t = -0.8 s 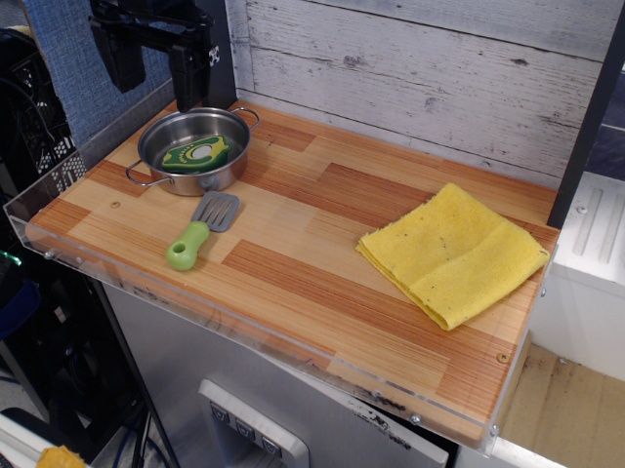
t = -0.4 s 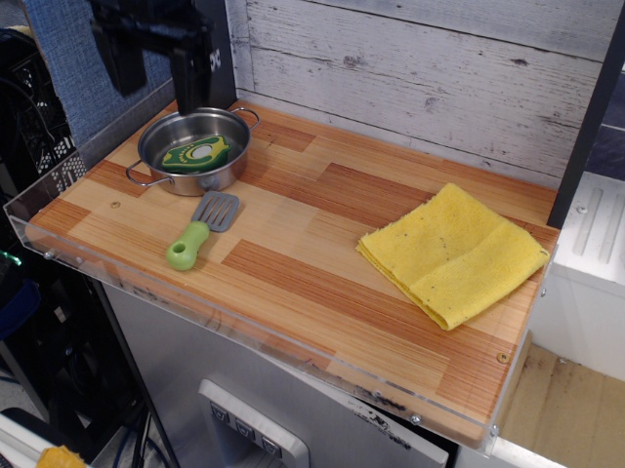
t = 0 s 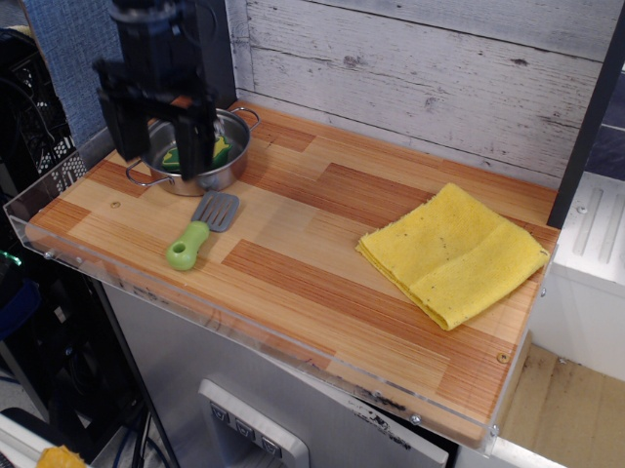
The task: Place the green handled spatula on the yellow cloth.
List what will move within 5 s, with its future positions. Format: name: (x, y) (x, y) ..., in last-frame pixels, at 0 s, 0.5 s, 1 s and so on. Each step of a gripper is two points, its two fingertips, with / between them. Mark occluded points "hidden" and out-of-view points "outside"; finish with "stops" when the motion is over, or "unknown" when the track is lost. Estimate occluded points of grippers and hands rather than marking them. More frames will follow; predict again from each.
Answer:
green handled spatula: (203, 230) (203, 230) (203, 230) (200, 229) (196, 228) (209, 182) (291, 148) (388, 173) (436, 197) (450, 212) (453, 221)
black robot gripper: (134, 158)/(194, 177) (135, 192)/(194, 211) (135, 225)/(194, 244) (139, 245)/(190, 261) (144, 256)/(182, 268) (157, 216)/(192, 226) (234, 177)/(270, 192) (331, 201)/(370, 217) (384, 231)/(426, 245) (389, 225)/(438, 242) (378, 201)/(443, 227)

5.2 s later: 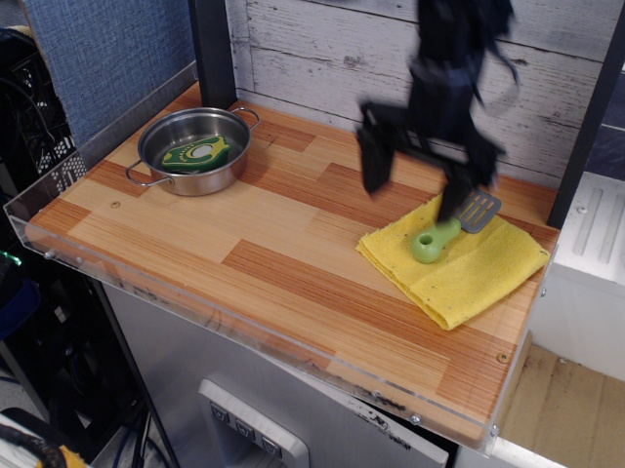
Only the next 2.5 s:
black robot gripper: (373, 192)/(444, 220) (309, 144)/(377, 170) (244, 96)/(309, 120) (219, 77)/(282, 100) stops

